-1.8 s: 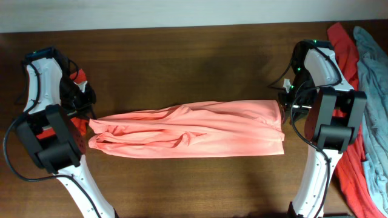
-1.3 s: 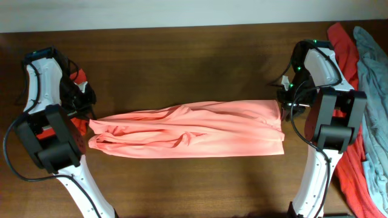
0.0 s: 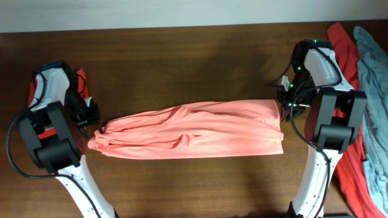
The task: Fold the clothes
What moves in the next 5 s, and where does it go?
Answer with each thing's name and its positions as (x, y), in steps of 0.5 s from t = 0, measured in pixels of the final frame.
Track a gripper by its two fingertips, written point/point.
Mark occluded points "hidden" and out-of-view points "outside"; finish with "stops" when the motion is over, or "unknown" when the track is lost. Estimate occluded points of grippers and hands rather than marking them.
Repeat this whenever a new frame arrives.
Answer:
salmon pink t-shirt: (195, 131) (195, 131) (195, 131) (195, 131) (195, 131) (195, 131) (193, 131) (186, 129) (182, 128) stops
robot's left gripper: (90, 138)/(102, 133) (95, 141)/(107, 136) (99, 128)/(111, 123) (98, 132)/(110, 128) (98, 131)/(111, 127) (104, 129)/(104, 129) (102, 110)/(102, 110) (97, 108)/(97, 108) (92, 90)/(92, 90) (94, 93)/(94, 93) (92, 109)/(95, 109)
robot's right gripper: (282, 120)/(286, 121) (293, 105)/(298, 105) (299, 102)/(305, 103) (300, 104)/(306, 104) stops

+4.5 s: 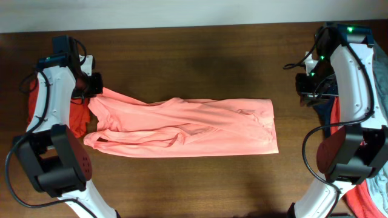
salmon pink t-shirt: (181, 128) (182, 129) (182, 129) (181, 128) (181, 128) (181, 128) (182, 129) (182, 129) (180, 130) (174, 132) (176, 132)
robot's left gripper: (94, 93)/(94, 93) (92, 109)/(95, 109) (85, 88)/(100, 87) (96, 91)/(111, 90) (99, 86)/(113, 85) (105, 95)/(119, 94) (112, 95)/(112, 95) (109, 106)/(109, 106) (100, 110)/(100, 110) (90, 114)/(90, 114) (94, 130)/(94, 130)

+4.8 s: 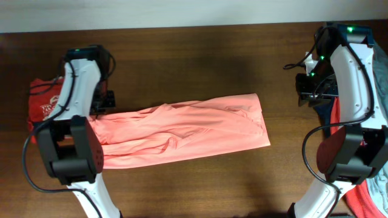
salmon pink t-shirt: (173, 132) (180, 133) (181, 133) (176, 131) (172, 129) (171, 129) (172, 130) (173, 130) (173, 130) (172, 129) (171, 127)
robot's left gripper: (96, 121)/(96, 121) (90, 144)/(97, 144) (82, 150)/(101, 149) (94, 146)/(94, 146) (79, 102)/(79, 102) (83, 119)/(83, 119) (75, 129)/(87, 128) (73, 135)/(92, 133) (84, 151)/(103, 147) (84, 151)/(104, 147) (80, 140)/(99, 134)

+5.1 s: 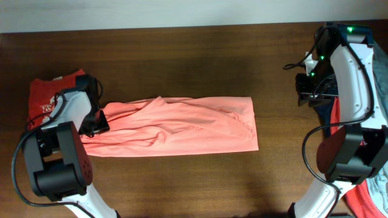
salmon pink t-shirt: (171, 126) (171, 126) (171, 126) (170, 126) (169, 127) (170, 128) (161, 128) (162, 128) (172, 128) (181, 128) (183, 128)
robot's left gripper: (80, 138)/(99, 133) (88, 135)/(98, 132) (80, 136)/(97, 132) (70, 136)/(87, 130) (73, 145)/(90, 138) (87, 142)/(87, 142) (69, 128)/(69, 128) (72, 127)/(72, 127) (133, 108)/(133, 108) (173, 108)/(175, 107) (181, 103)/(194, 101)

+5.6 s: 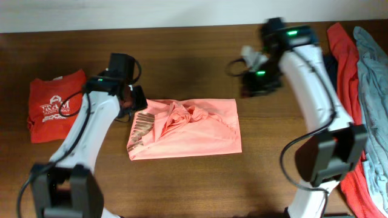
robot's left gripper: (127, 109)/(140, 104) (133, 124)/(145, 121) stops
robot's right gripper: (238, 97)/(247, 95) (183, 109)/(194, 103) (179, 115)/(190, 110) (202, 125)/(202, 124) (220, 131)/(220, 131) (201, 129)/(206, 126) (192, 124)/(206, 116) (191, 118)/(206, 112) (196, 128)/(197, 127) (212, 143)/(215, 142) (216, 142)/(223, 140)

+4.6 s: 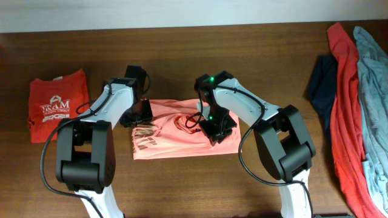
salmon pink t-shirt: (187, 128) (187, 128) (187, 128) (187, 128) (187, 128) (187, 128) (187, 128) (188, 128) (196, 127) (205, 127) (212, 126)
robot's left gripper: (133, 123)/(145, 120) (133, 124)/(145, 120) (133, 124)/(145, 120) (133, 124)/(145, 121) (133, 124)/(145, 121) (126, 125)/(147, 120) (125, 125)/(147, 120) (125, 125)/(147, 120) (129, 128)/(152, 123) (132, 129)/(155, 124) (142, 117)/(164, 113)
robot's right gripper: (213, 146)/(219, 143) (215, 136)/(222, 133) (189, 127)/(195, 124) (199, 130)/(206, 128) (217, 133)/(225, 131) (235, 120)/(248, 119) (229, 134)/(243, 134) (231, 135)/(232, 135) (261, 124)/(261, 124) (264, 122)/(265, 122) (267, 124)/(267, 124)

